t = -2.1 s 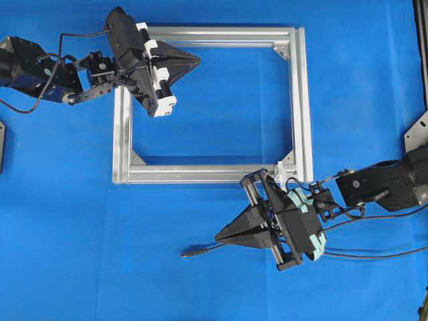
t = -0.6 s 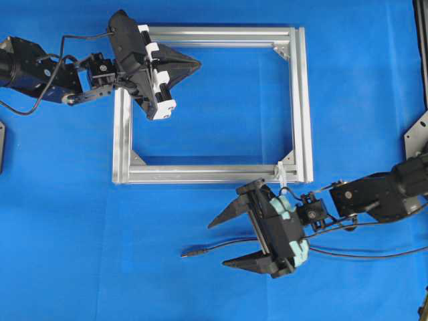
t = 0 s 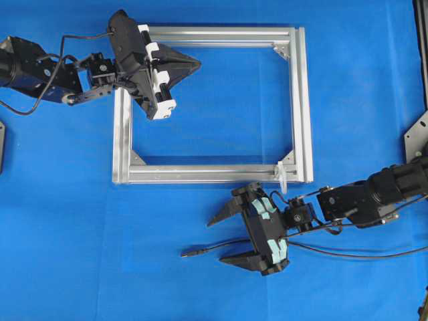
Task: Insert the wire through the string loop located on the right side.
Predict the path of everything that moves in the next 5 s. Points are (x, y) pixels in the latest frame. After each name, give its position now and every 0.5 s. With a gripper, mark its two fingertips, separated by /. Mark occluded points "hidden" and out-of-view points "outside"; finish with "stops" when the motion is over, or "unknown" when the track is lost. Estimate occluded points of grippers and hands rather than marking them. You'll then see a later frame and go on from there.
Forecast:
black wire with plug: (304, 247) (304, 247) (302, 241) (301, 241) (301, 241) (301, 241) (301, 241) (303, 240) (308, 237) (329, 221) (350, 206)
robot's right gripper: (220, 264)/(209, 225) (214, 252)/(210, 237) (213, 246)/(212, 245) (213, 246)/(213, 245) (214, 247)/(213, 246) (214, 247)/(213, 246) (214, 247)/(213, 246) (214, 247)/(213, 246) (224, 243)/(224, 242) (291, 219)/(290, 218) (339, 202)/(338, 201)

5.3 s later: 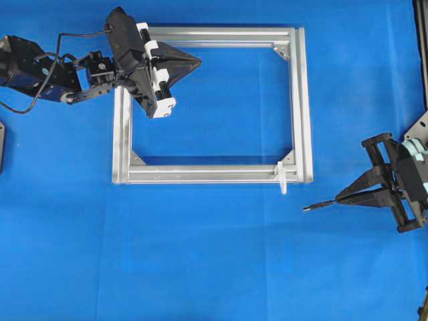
black wire with plug: (362, 197) (361, 179) (361, 175) (361, 175) (361, 175) (360, 175) (356, 176) (347, 178) (338, 181) stops
robot's left gripper: (198, 61)/(199, 65) (198, 61)/(199, 64) (198, 61)/(199, 64) (198, 61)/(199, 64) (198, 61)/(200, 64) (198, 61)/(200, 64) (198, 61)/(200, 64) (198, 61)/(199, 64) (200, 65)/(201, 68) (209, 122)/(209, 126) (205, 178)/(205, 182)
robot's right gripper: (341, 201)/(341, 200) (336, 179)/(336, 178) (335, 175)/(335, 174) (335, 175)/(335, 174) (335, 175)/(335, 174) (333, 176)/(333, 175) (325, 176)/(325, 175) (292, 179)/(292, 178) (284, 178)/(284, 177) stops

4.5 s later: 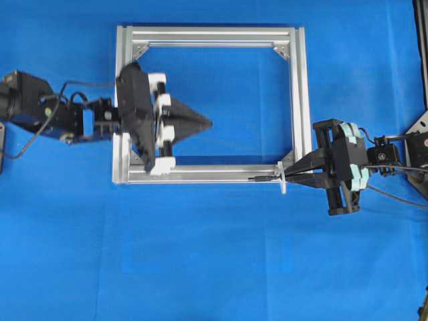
robot's left gripper: (209, 123)/(210, 126) (205, 178)/(205, 182) (236, 178)/(236, 182) (273, 171)/(274, 175) (272, 159)/(274, 195) (268, 159)/(270, 201) (263, 162)/(266, 202) (264, 162)/(266, 203) (268, 177)/(269, 187) stops

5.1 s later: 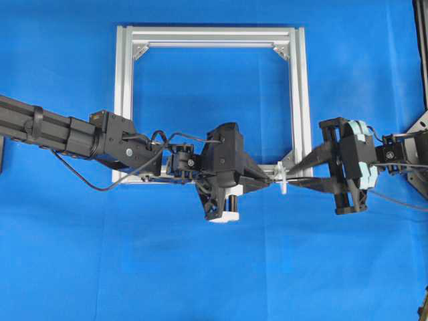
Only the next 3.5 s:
black wire with plug: (338, 183) (337, 184) (305, 191) (273, 189) (262, 187) (270, 181) (273, 179) (273, 179)
robot's left gripper: (268, 180)/(268, 187) (267, 182)/(267, 188) (203, 177)/(203, 184) (131, 177)/(130, 183) (104, 175)/(103, 182) (105, 162)/(99, 195) (106, 157)/(98, 197) (112, 150)/(105, 192)
robot's right gripper: (291, 183)/(289, 170) (296, 199)/(290, 154) (296, 199)/(290, 154) (295, 199)/(289, 154) (292, 199)/(287, 153) (291, 199)/(286, 154) (290, 199)/(285, 153) (300, 190)/(294, 141)

